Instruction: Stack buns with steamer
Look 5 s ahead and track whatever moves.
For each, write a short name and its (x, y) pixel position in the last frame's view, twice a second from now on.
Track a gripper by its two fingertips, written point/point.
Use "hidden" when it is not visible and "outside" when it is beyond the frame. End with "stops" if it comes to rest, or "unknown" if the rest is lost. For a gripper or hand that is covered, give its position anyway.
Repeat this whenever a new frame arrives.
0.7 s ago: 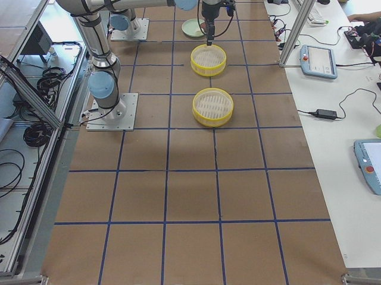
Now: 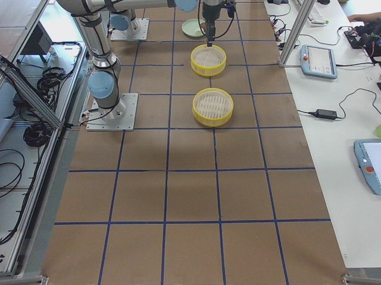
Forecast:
yellow steamer basket: (213, 107) (213, 107) (213, 107) (213, 107) (213, 107) (213, 106) (214, 103) (215, 100) (216, 89) (217, 76) (216, 65)
right gripper: (210, 47)/(210, 44) (212, 69)/(212, 65) (214, 89)/(215, 85) (216, 104)/(217, 100) (219, 119)/(219, 115) (220, 124)/(220, 121) (219, 120)/(220, 117) (219, 116)/(220, 114) (219, 103)/(220, 101) (219, 91)/(220, 88) (217, 78)/(218, 76)
left gripper: outside outside outside outside outside (198, 31)/(200, 28) (201, 30)/(202, 27) (203, 30)/(204, 27) (206, 30)/(206, 27) (208, 30)/(208, 27) (209, 29)/(209, 26)

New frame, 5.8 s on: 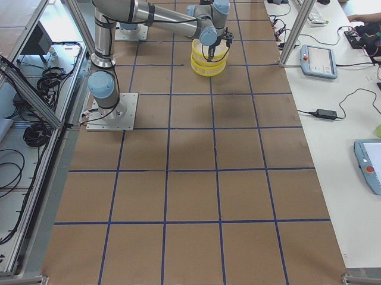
brown bun: hidden hidden hidden hidden hidden (217, 26) (218, 36) (219, 46) (218, 49) stops
right gripper: (210, 61)/(210, 59) (209, 63)/(210, 60) (209, 64)/(209, 62) (207, 59)/(208, 57) (206, 52)/(207, 50) (205, 47)/(206, 44) (203, 45)/(203, 42) (201, 44)/(201, 41) stops
left gripper: (207, 25)/(207, 23) (206, 23)/(206, 21) (205, 21)/(205, 19) (208, 22)/(208, 20) (212, 24)/(213, 22) (215, 26)/(216, 23) outside outside outside outside outside

